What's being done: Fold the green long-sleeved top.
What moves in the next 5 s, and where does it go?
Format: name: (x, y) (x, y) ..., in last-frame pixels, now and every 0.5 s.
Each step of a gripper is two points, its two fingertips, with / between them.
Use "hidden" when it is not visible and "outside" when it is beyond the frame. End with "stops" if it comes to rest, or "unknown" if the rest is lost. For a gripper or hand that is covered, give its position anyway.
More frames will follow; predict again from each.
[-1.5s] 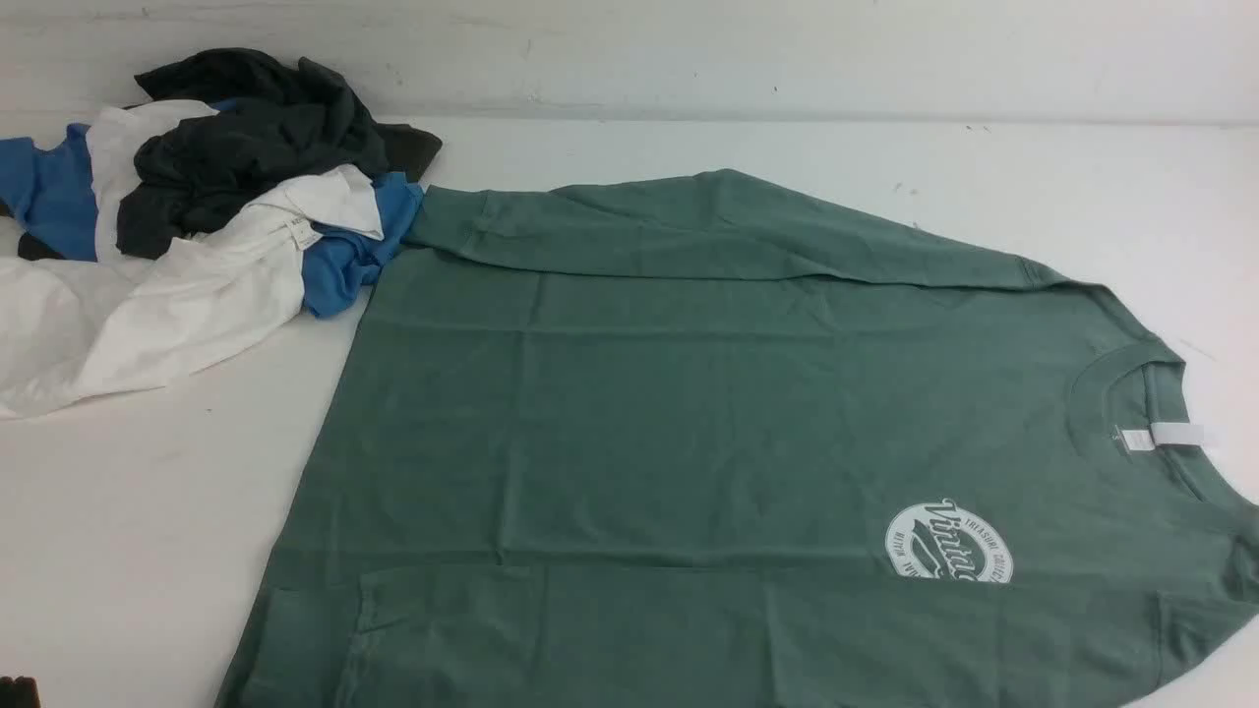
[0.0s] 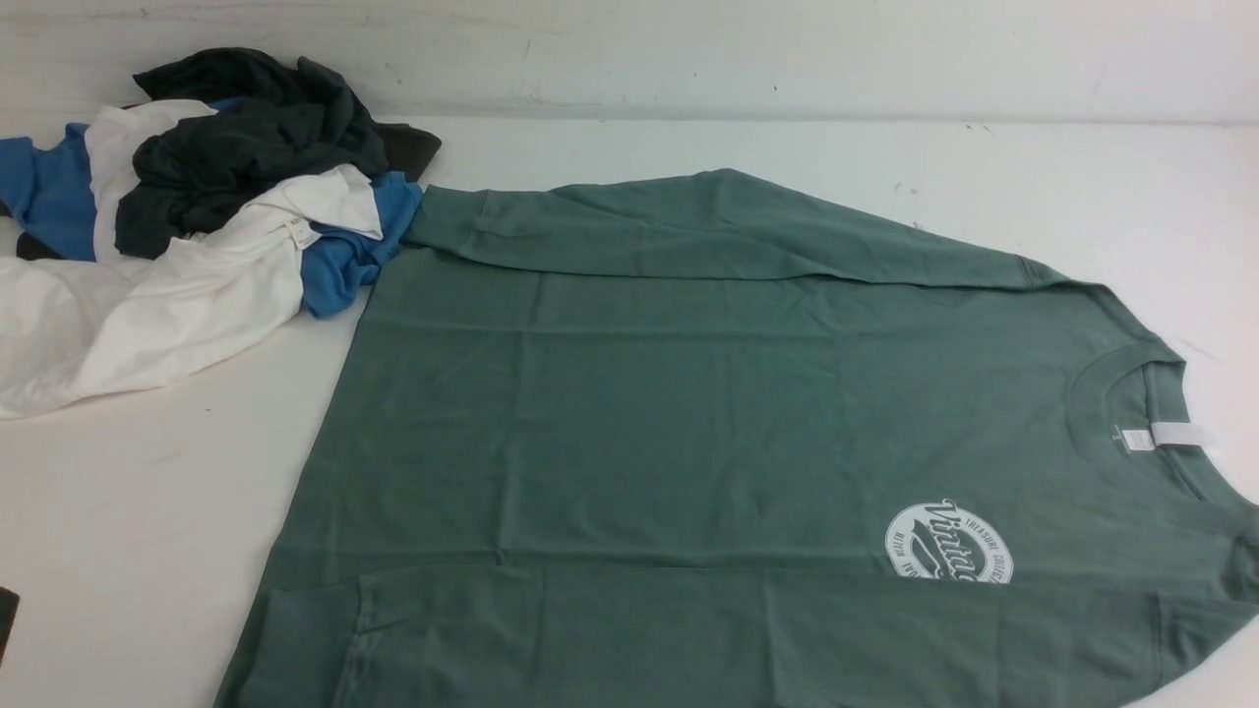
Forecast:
green long-sleeved top: (724, 476) (724, 476) (724, 476) (724, 476) (724, 476) (724, 476) (724, 476) (692, 451) (685, 444) stops
robot's left gripper: outside outside (242, 629)/(242, 629) (267, 620)/(267, 620) (260, 600)/(322, 603) (282, 612)/(305, 613) (265, 549)/(266, 549) (312, 171)/(313, 171) (362, 289)/(363, 289) (363, 288)/(364, 288) (364, 300)/(365, 300)
robot's right gripper: outside outside outside (1200, 547)/(1200, 547) (1197, 546)/(1197, 546) (1197, 546)/(1197, 546) (1197, 546)/(1197, 546) (1195, 545)/(1195, 545) (1194, 546)/(1194, 546) (995, 635)/(997, 634) (822, 640)/(867, 603)

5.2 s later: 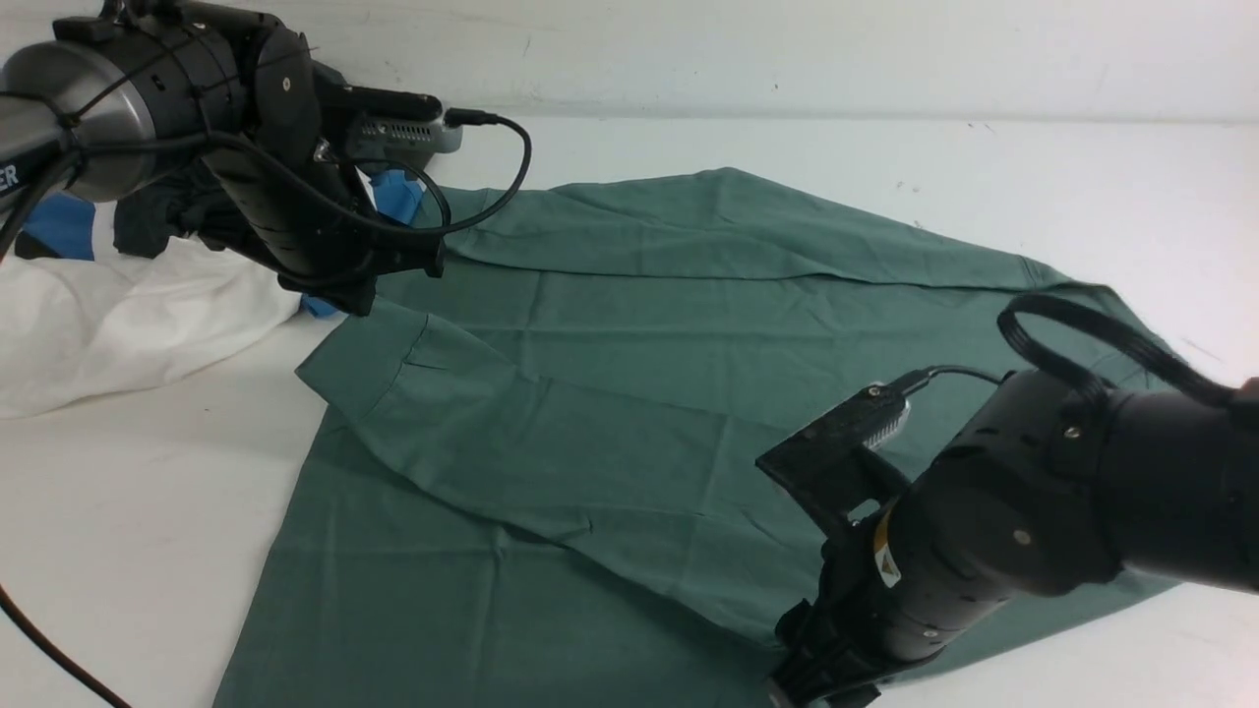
green long-sleeved top: (685, 444) (693, 456) (701, 467) (706, 475) (708, 480) (708, 480) (708, 480) (708, 482) (708, 486) (708, 490) (708, 496)
robot's left gripper: (364, 300)/(364, 300) (354, 319)/(355, 319) (362, 340)/(363, 340) (351, 348)/(371, 352) (366, 209)/(404, 207) (453, 251)/(484, 243) (468, 255)/(496, 241) (488, 260)/(489, 259) (463, 214)/(465, 214) (442, 162)/(444, 162) (425, 274)/(427, 274)
robot's right gripper: (812, 669)/(865, 624) (866, 683)/(869, 681) outside outside (926, 673)/(988, 637) (966, 615)/(1036, 581) (967, 615)/(1036, 582) (969, 612)/(1037, 578) (978, 597)/(1047, 561) (993, 577)/(1061, 540) (996, 555)/(1067, 520)

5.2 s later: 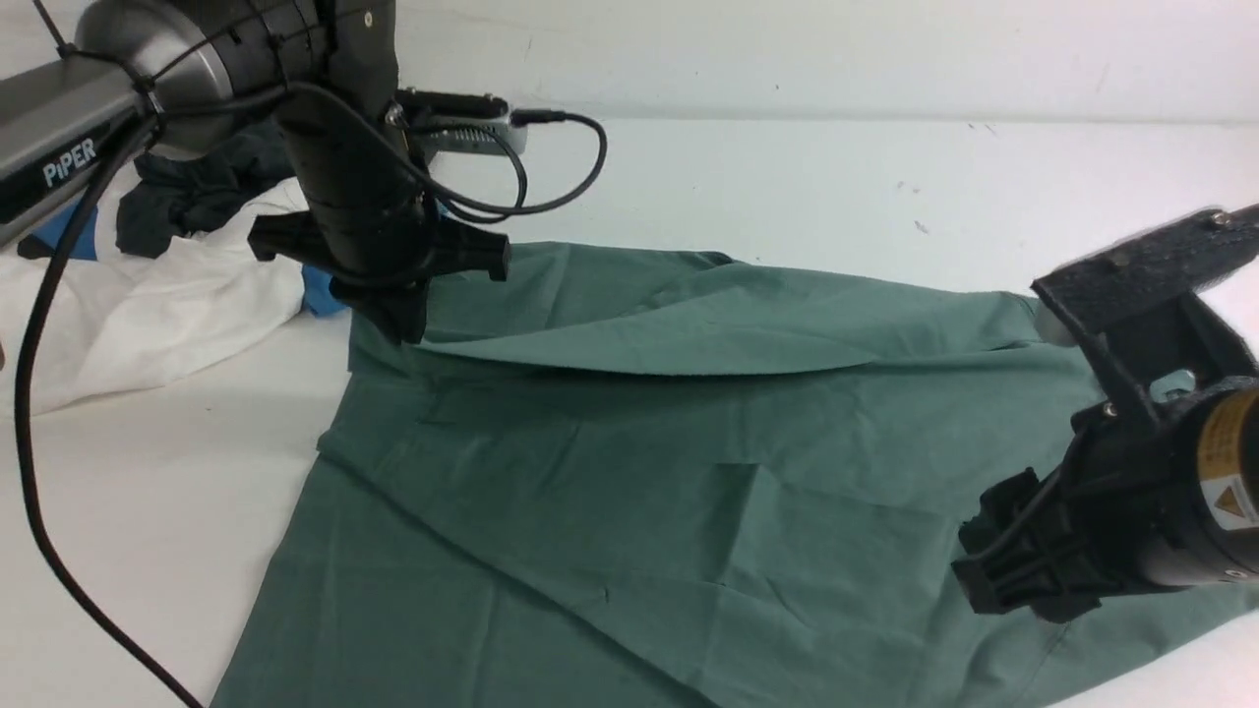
robot's left gripper: (408, 329)/(410, 329) (445, 438)/(447, 438) (418, 446)/(463, 453) (295, 414)/(353, 417) (338, 501)/(390, 503) (371, 471)/(371, 471) (323, 402)/(323, 402) (287, 373)/(324, 381) (376, 196)/(420, 194) (429, 215)/(467, 213) (409, 251)/(446, 249)
robot's right gripper: (985, 543)/(1055, 508) (980, 539)/(1050, 505) (977, 541)/(1047, 506) (976, 541)/(1046, 506) (972, 539)/(1041, 505) (970, 539)/(1040, 506) (970, 540)/(1039, 506) (966, 529)/(1036, 495) (965, 538)/(1035, 507) (980, 567)/(1052, 537) (998, 582)/(1070, 551)

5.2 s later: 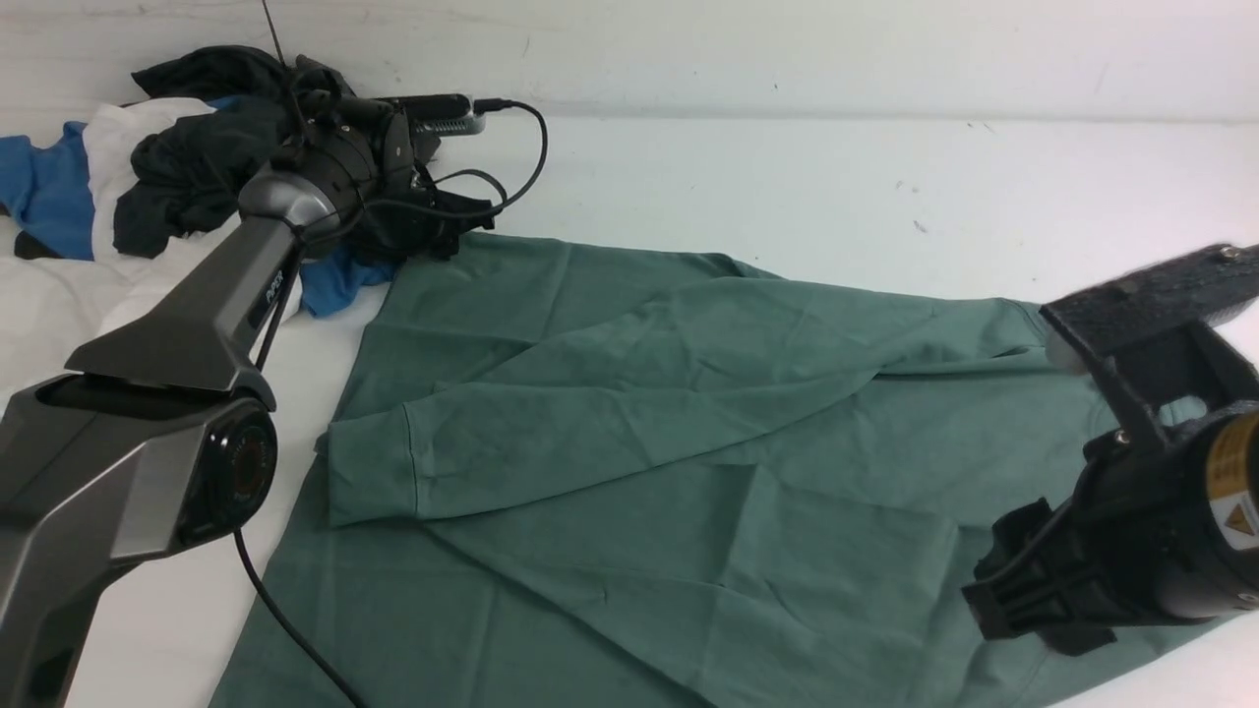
green long-sleeved top: (708, 500) (708, 500) (708, 500) (708, 500) (708, 500) (708, 500) (707, 501) (702, 507) (691, 517) (681, 524) (683, 501)
robot's left gripper: (413, 251)/(449, 249) (397, 202)/(405, 202) (365, 74)/(375, 75) (269, 397)/(269, 397) (180, 683)/(198, 684) outside outside outside outside outside (128, 564)/(133, 563)
robot's right gripper: (999, 583)/(1071, 551) (999, 589)/(1072, 558) (1055, 578)/(1126, 545) (1105, 630)/(1133, 614) (1094, 660)/(1119, 643) (1091, 663)/(1117, 647) (1079, 672)/(1102, 654) outside outside outside (957, 637)/(960, 633)

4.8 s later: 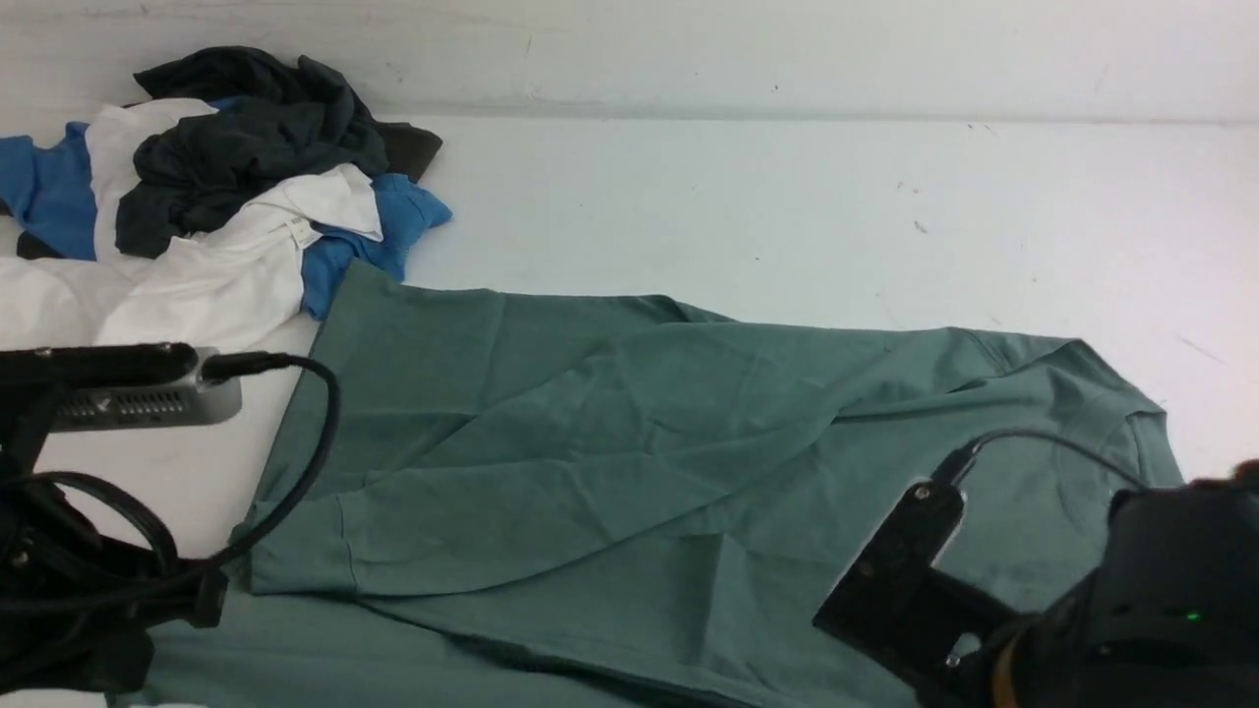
green long-sleeved top: (673, 529) (698, 458) (661, 378) (662, 381) (662, 384) (663, 387) (663, 387) (661, 387) (664, 379) (661, 370) (651, 370)
robot's left gripper: (112, 666)/(117, 666) (217, 356)/(221, 356) (279, 215)/(282, 214) (284, 248)/(287, 248) (271, 228)/(310, 225) (305, 161)/(317, 162) (434, 340)/(434, 340) (429, 382)/(429, 382) (433, 382)/(433, 382) (427, 381)/(427, 381) (412, 312)/(412, 312)
robot's right gripper: outside (940, 376)/(943, 373) (846, 222)/(848, 220) (781, 242)/(785, 239) (758, 275)/(794, 245) (891, 261)/(924, 238) (1052, 330)/(1081, 324) (1023, 395)/(1057, 388) (1079, 309)/(1081, 309) (1049, 300)/(1097, 289) (1105, 293)/(1133, 288)

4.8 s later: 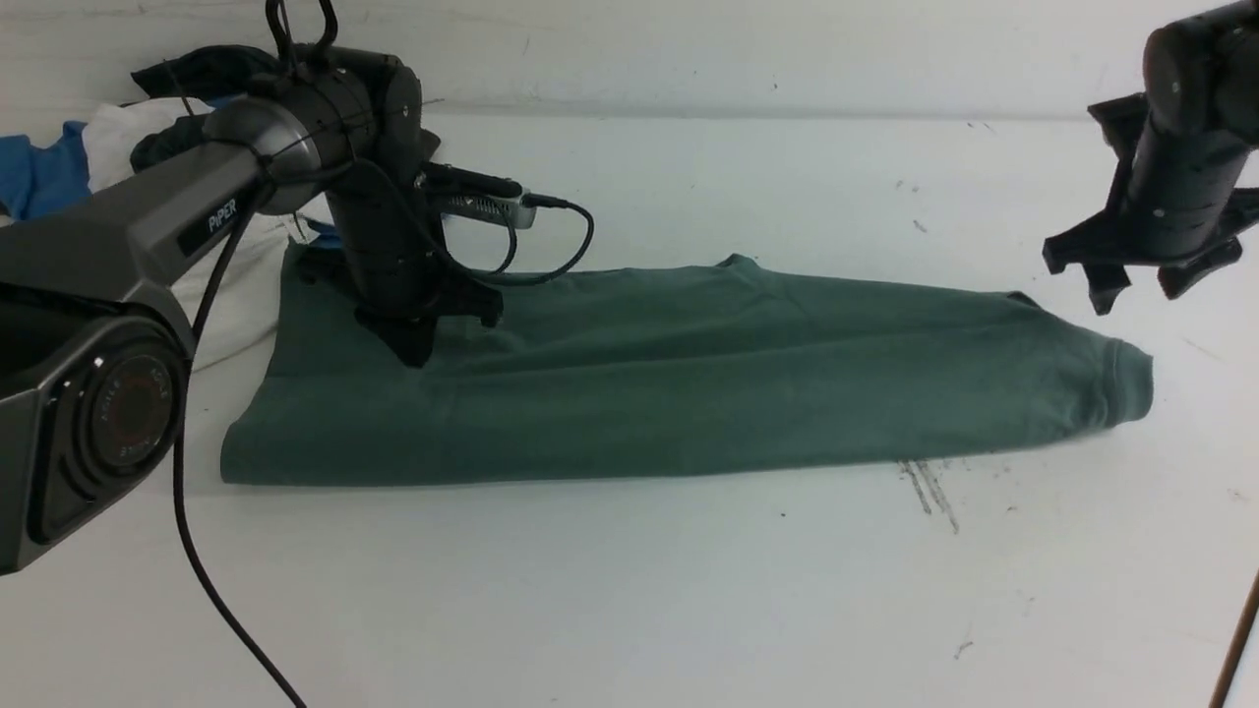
green long-sleeved top: (651, 370) (651, 370) (651, 370) (651, 370) (651, 370) (651, 370) (671, 364) (696, 356) stops
robot's left gripper: (419, 357)/(419, 357) (378, 308)/(378, 308) (384, 421)/(384, 421) (385, 421)/(385, 421) (385, 421)/(385, 421) (383, 423)/(383, 423) (382, 426)/(382, 426) (381, 427)/(381, 427) (375, 432)/(375, 432) (393, 428)/(393, 428) (401, 424)/(401, 424)
robot's right gripper: (1102, 302)/(1164, 288) (1143, 309)/(1143, 309) (1102, 302)/(1148, 308) (1093, 304)/(1098, 305) (1042, 276)/(1058, 276) (969, 324)/(1008, 319) (1002, 299)/(1003, 298) (1025, 256)/(1026, 255) (1001, 262)/(1035, 254) (1058, 227)/(1065, 227) (1039, 334)/(1039, 334)

